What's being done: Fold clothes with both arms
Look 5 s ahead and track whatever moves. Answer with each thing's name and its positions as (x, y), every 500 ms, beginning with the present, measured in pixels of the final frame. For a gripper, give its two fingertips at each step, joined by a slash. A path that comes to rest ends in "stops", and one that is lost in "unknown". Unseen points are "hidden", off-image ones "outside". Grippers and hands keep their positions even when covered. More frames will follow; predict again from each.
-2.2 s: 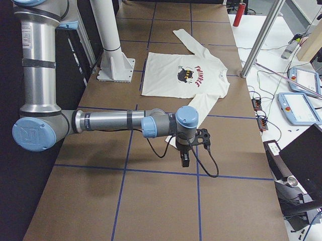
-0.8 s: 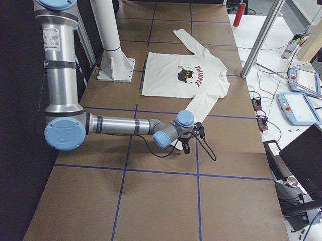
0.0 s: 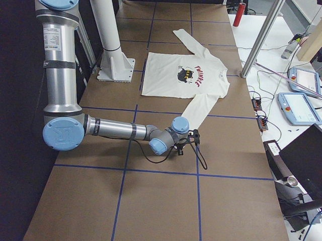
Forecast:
cream long-sleeve shirt: (187, 80) (187, 79) (187, 77) (186, 75) stops
robot's left gripper: outside/(182, 1) outside/(182, 1) outside/(183, 1) outside/(183, 1) outside/(183, 1) (185, 7)/(182, 9) (183, 21)/(182, 24) (182, 27)/(181, 31) (183, 29)/(182, 31) (184, 29)/(184, 29) (184, 26)/(183, 30)
robot's right gripper: (179, 147)/(180, 150) (185, 132)/(185, 133) (189, 85)/(189, 85) (188, 49)/(188, 49) (183, 45)/(183, 46) (185, 36)/(182, 44) (185, 45)/(181, 55) (184, 54)/(180, 65) (184, 55)/(180, 66) (184, 57)/(179, 67) (184, 58)/(179, 69)

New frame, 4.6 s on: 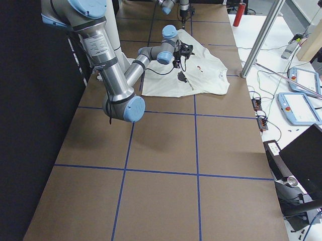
robot's left gripper: (183, 29)/(183, 29) (184, 26)/(183, 30) (183, 27)/(183, 30) (182, 28)/(182, 32) (182, 30)/(182, 31) (182, 31)/(182, 31) (186, 34)/(186, 34) (186, 57)/(186, 57) (179, 83)/(179, 83) (183, 69)/(184, 70) (182, 50)/(183, 52)
robot's right gripper: (184, 57)/(179, 68) (184, 58)/(179, 69) (183, 58)/(179, 69) (183, 58)/(179, 69) (183, 58)/(179, 69) (183, 58)/(179, 69) (181, 60)/(176, 72) (183, 70)/(178, 82) (185, 75)/(180, 88) (182, 77)/(177, 90) (162, 76)/(157, 87)

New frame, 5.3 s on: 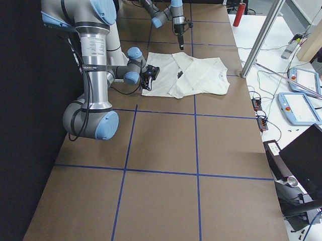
robot's left gripper: (181, 49)/(182, 50) (181, 49)/(182, 51) (181, 49)/(182, 51) (181, 49)/(182, 51) (181, 49)/(182, 51) (180, 49)/(181, 51) (167, 50)/(169, 53) (153, 50)/(155, 54) (149, 51)/(151, 55) (150, 53)/(150, 53) (149, 51)/(149, 51)
robot's right gripper: (153, 79)/(149, 89) (146, 87)/(141, 94) (144, 91)/(140, 97) (144, 94)/(141, 98) (144, 93)/(142, 96) (143, 94)/(143, 94) (144, 90)/(144, 90) stops

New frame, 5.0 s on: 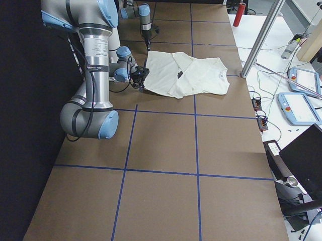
cream long-sleeve shirt: (185, 75) (185, 74) (185, 74) (187, 74) (192, 73) (195, 73) stops
robot's left gripper: (149, 51)/(149, 51) (142, 43)/(142, 43) (149, 42)/(149, 43) (176, 45)/(176, 45) (195, 44)/(195, 44) (199, 46)/(199, 46) (200, 47)/(200, 47) (200, 47)/(200, 47) (201, 46)/(202, 47) (204, 44)/(205, 45) (206, 42)/(207, 43)
robot's right gripper: (144, 88)/(143, 88) (136, 82)/(136, 83) (148, 80)/(147, 81) (174, 82)/(174, 83) (195, 89)/(195, 90) (204, 90)/(204, 90) (211, 88)/(211, 88) (213, 91)/(213, 91) (212, 89)/(211, 91) (211, 82)/(209, 87) (191, 85)/(187, 91)

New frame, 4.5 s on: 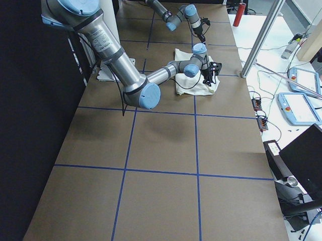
cream long-sleeve shirt: (197, 74) (197, 74) (197, 74) (197, 74) (197, 74) (183, 78) (166, 84) (155, 88) stops
robot's left gripper: (203, 44)/(204, 45) (206, 42)/(207, 43) (206, 41)/(207, 42) (207, 40)/(208, 41) (207, 40)/(208, 41) (207, 40)/(208, 41) (205, 41)/(206, 42) (184, 42)/(186, 42) (164, 55)/(167, 56) (162, 60)/(165, 62) (164, 62)/(166, 63)
robot's right gripper: (211, 83)/(210, 87) (192, 85)/(189, 91) (182, 86)/(178, 93) (182, 89)/(178, 95) (179, 92)/(178, 94) (172, 88)/(172, 88) (136, 81)/(136, 81) (124, 78)/(121, 83) (152, 75)/(145, 85) (162, 77)/(155, 87) (163, 78)/(156, 88)

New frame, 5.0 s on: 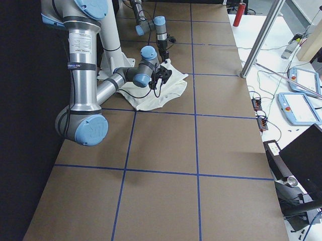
cream long-sleeve shirt: (155, 88) (156, 87) (162, 85) (179, 79) (188, 77) (194, 76) stops
robot's left gripper: (164, 62)/(166, 63) (165, 63)/(166, 63) (171, 60)/(172, 60) (196, 56)/(196, 57) (217, 58)/(217, 58) (211, 53)/(214, 54) (202, 46)/(204, 46) stops
robot's right gripper: (163, 78)/(156, 88) (164, 77)/(157, 88) (164, 78)/(157, 88) (166, 75)/(159, 85) (167, 73)/(160, 83) (171, 71)/(165, 81) (168, 73)/(166, 82) (167, 75)/(168, 82) (167, 79)/(168, 86) (166, 88)/(169, 94) (165, 85)/(167, 92)

